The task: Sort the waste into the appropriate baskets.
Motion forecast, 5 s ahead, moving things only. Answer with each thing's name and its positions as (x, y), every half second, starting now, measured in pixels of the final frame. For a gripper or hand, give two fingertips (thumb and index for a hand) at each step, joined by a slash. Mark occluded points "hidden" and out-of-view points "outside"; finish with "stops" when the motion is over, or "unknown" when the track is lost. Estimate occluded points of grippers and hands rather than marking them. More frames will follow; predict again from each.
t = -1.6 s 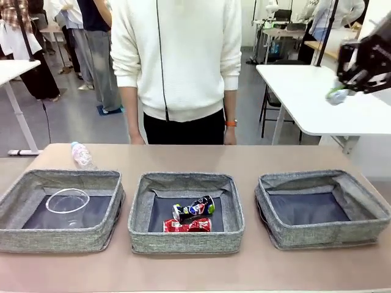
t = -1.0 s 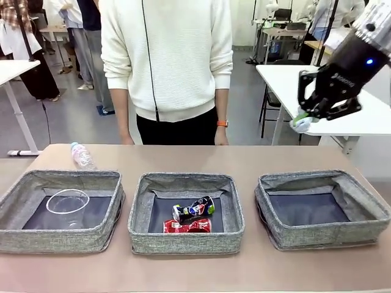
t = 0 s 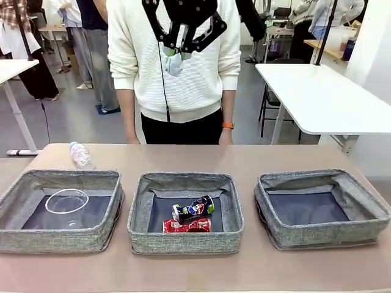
crumpled white paper: (174, 63) (180, 50) (185, 38) (185, 38) (185, 38) (185, 38) (185, 38) (186, 38) (206, 55) (289, 135) (353, 193)
hand on the left: (140, 152)/(134, 161) (148, 151)/(143, 160) (155, 150)/(150, 159) stops
hand on the right: (219, 153)/(224, 162) (223, 152)/(228, 161) (227, 151)/(231, 161) (227, 151)/(231, 161) (226, 150)/(230, 160) (228, 142)/(235, 152) (255, 132)/(266, 141) (277, 134)/(301, 148) stops
robot's right gripper: (173, 71)/(168, 69) (181, 66)/(175, 64) (183, 46)/(178, 45) (184, 45)/(178, 44) (184, 45)/(178, 44) (184, 45)/(178, 44) (184, 45)/(178, 44) (184, 45)/(179, 44) (210, 57)/(205, 56) (343, 170)/(338, 168) (353, 194)/(348, 192)

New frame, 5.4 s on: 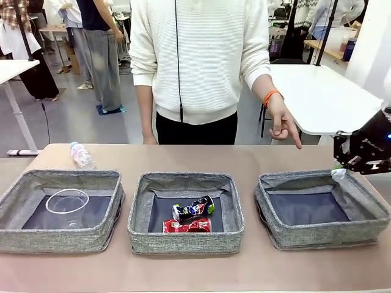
crumpled white paper: (339, 173) (330, 169) (310, 212) (321, 215) stops
hand on the left: (157, 150)/(152, 159) (156, 150)/(151, 159) (155, 150)/(149, 159) (147, 151)/(142, 161) (145, 152)/(140, 161) (144, 152)/(139, 161) (152, 150)/(147, 159) (167, 145)/(162, 154) (136, 108)/(121, 103) (121, 128)/(98, 136) (119, 128)/(96, 135)
hand on the right: (277, 134)/(300, 148) (276, 134)/(299, 148) (271, 134)/(294, 148) (214, 136)/(219, 140) (215, 146)/(219, 153) (214, 151)/(219, 160) (221, 152)/(225, 161) (230, 152)/(233, 161) stops
robot's right gripper: (340, 176)/(336, 174) (343, 176)/(322, 162) (346, 172)/(318, 152) (305, 138)/(289, 101) (319, 124)/(319, 76) (325, 145)/(322, 100) (324, 141)/(322, 95) stops

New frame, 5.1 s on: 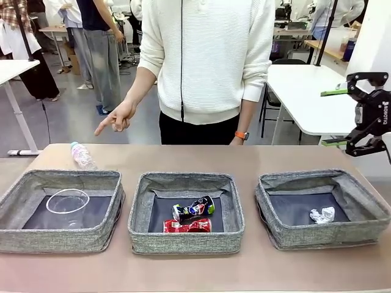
clear plastic bottle with pink label: (83, 157) (83, 157) (83, 157) (83, 157) (83, 157) (83, 157) (83, 157) (83, 157) (82, 157) (77, 155) (64, 139)
hand on the left: (119, 128)/(95, 135) (119, 129)/(94, 135) (119, 129)/(94, 135) (119, 129)/(93, 135) (119, 129)/(94, 135) (119, 130)/(94, 135) (119, 130)/(94, 136) (119, 130)/(94, 136) (119, 130)/(94, 136) (119, 130)/(94, 136) (128, 130)/(113, 135)
robot's left gripper: outside (52, 123)/(25, 131) (61, 123)/(33, 132) (84, 121)/(60, 133) (85, 120)/(61, 132) (85, 138)/(59, 147) (86, 151)/(61, 159) (89, 154)/(66, 162) (88, 156)/(71, 162) (83, 157)/(76, 160) (72, 143)/(66, 146)

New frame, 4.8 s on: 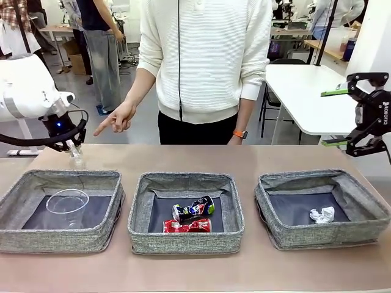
clear plastic bottle with pink label: (75, 152) (43, 129) (12, 139) (43, 123) (140, 106) (174, 63) (173, 57) (177, 59) stops
hand on the left: (119, 129)/(95, 135) (138, 134)/(134, 140) (147, 149)/(141, 158) (145, 151)/(140, 160) (144, 151)/(139, 161) (156, 150)/(150, 159) (166, 150)/(160, 159) (162, 148)/(156, 157) (163, 147)/(157, 156) (169, 136)/(171, 142) (120, 136)/(97, 146)
hand on the right: (227, 153)/(230, 162) (222, 152)/(225, 161) (213, 151)/(217, 160) (209, 150)/(213, 159) (212, 151)/(216, 160) (223, 152)/(227, 161) (235, 153)/(239, 162) (230, 152)/(234, 161) stops
robot's left gripper: (79, 154)/(73, 156) (55, 123)/(49, 126) (2, 148)/outside (37, 133)/(29, 136) (175, 111)/(162, 112) (185, 68)/(172, 70) (184, 62)/(171, 64) (188, 64)/(175, 67) stops

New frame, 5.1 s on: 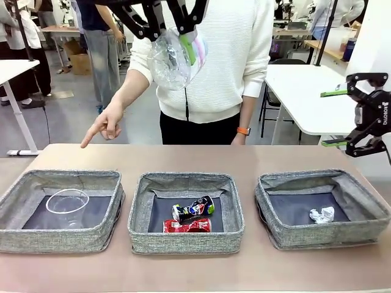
clear plastic bottle with pink label: (177, 59) (177, 59) (84, 105) (9, 177) (40, 167) (47, 176) (37, 188) (40, 200) (42, 211) (44, 220) (44, 220)
clear plastic cup: (69, 209) (69, 209) (69, 209) (69, 209) (69, 209) (73, 210) (87, 212) stops
hand on the left: (111, 136)/(82, 147) (114, 136)/(84, 146) (114, 134)/(85, 144) (114, 135)/(87, 145) (114, 135)/(86, 146) (115, 136)/(87, 147) (117, 137)/(90, 148) (127, 142)/(108, 153) (136, 148)/(125, 157) (146, 152)/(140, 161) (153, 152)/(147, 161)
hand on the right: (230, 151)/(234, 160) (232, 151)/(236, 160) (232, 151)/(235, 160) (231, 151)/(235, 160) (231, 151)/(235, 160) (231, 151)/(235, 161) (230, 151)/(234, 161) (226, 152)/(229, 161) (221, 152)/(225, 161) (219, 153)/(223, 162) (225, 153)/(228, 162)
robot's left gripper: (188, 64)/(174, 67) (188, 64)/(174, 67) (106, 104)/(95, 106) (15, 176)/(5, 181) (48, 159)/(33, 171) (53, 151)/(32, 167) (55, 139)/(22, 165) (56, 133)/(25, 161) (50, 41)/(36, 89) (43, 79)/(57, 127) (46, 93)/(58, 139)

